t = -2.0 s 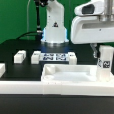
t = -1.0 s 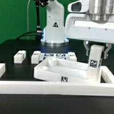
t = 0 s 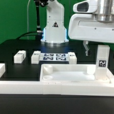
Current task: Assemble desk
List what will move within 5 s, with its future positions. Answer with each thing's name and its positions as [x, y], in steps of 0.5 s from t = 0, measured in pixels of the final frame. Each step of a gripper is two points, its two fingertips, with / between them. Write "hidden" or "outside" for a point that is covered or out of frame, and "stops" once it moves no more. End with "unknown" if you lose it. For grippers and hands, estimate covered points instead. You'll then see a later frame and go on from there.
gripper: [94, 56]/[110, 58] [91, 54]/[113, 57] [93, 43]/outside [93, 39]/outside [91, 37]/[113, 37] [82, 46]/[101, 46] [72, 49]/[90, 49] [68, 56]/[83, 57] [67, 58]/[82, 59] [66, 58]/[82, 59] [65, 58]/[80, 59]

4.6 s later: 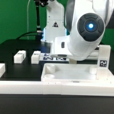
white desk leg: [72, 58] [72, 58] [72, 58] [71, 58] [71, 58] [65, 48] [59, 37] [54, 29] [54, 28] [47, 19] [45, 30]
gripper: [66, 58]/[82, 59] [64, 58]/[79, 58] [64, 58]/[78, 59] [68, 58]/[74, 58] [68, 58]/[74, 58] [59, 42]/[67, 42] [59, 42]/[66, 42] [50, 24]/[59, 24] [50, 19]/[59, 18] [41, 7]/[52, 7] [39, 20]/[50, 21]

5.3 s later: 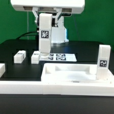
white desk leg: [45, 35] [48, 51] [51, 56] [50, 59] [51, 59] [51, 59] [51, 59] [51, 59] [51, 59] [51, 59] [50, 59]
gripper: [41, 24]/[51, 25] [44, 38]/[54, 39] [46, 45]/[56, 46] [46, 49]/[56, 50] [47, 49]/[57, 50] [42, 48]/[62, 51] [41, 48]/[63, 50] [41, 41]/[64, 41] [40, 45]/[63, 45] [42, 49]/[59, 49] [43, 49]/[52, 49]

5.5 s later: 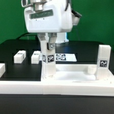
white desk leg: [103, 63] [104, 64] [104, 64] [104, 64] [104, 64] [101, 64] [101, 63] [104, 64] stops
white desk leg: [48, 59] [48, 59] [48, 59] [48, 59] [48, 59] [47, 59] [47, 59] [50, 61] stops
gripper: [45, 48]/[50, 49] [45, 49]/[47, 49] [42, 49]/[54, 51] [39, 50]/[56, 51] [34, 51]/[56, 51] [40, 51]/[50, 51] [43, 53]/[51, 54] [46, 53]/[48, 55] [48, 52]/[50, 57] [46, 49]/[60, 53] [39, 52]/[62, 52]

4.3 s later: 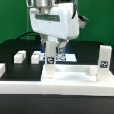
white desk leg: [51, 61] [51, 61] [50, 61] [49, 61] [48, 61] stops
gripper: [47, 49]/[59, 53] [42, 50]/[62, 52] [38, 52]/[60, 52] [44, 52]/[54, 52] [47, 52]/[54, 54] [50, 52]/[50, 54] [50, 51]/[55, 55] [45, 52]/[59, 54] [38, 53]/[60, 52] [43, 52]/[53, 52] [46, 52]/[52, 53]

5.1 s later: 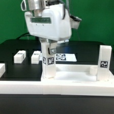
gripper: [47, 52]/[51, 54] [49, 52]/[48, 54] [46, 50]/[57, 53] [40, 51]/[60, 52] [43, 52]/[57, 52] [46, 52]/[54, 53] [53, 51]/[55, 54] [55, 52]/[53, 56] [49, 50]/[60, 55] [42, 51]/[62, 53] [44, 52]/[57, 53]

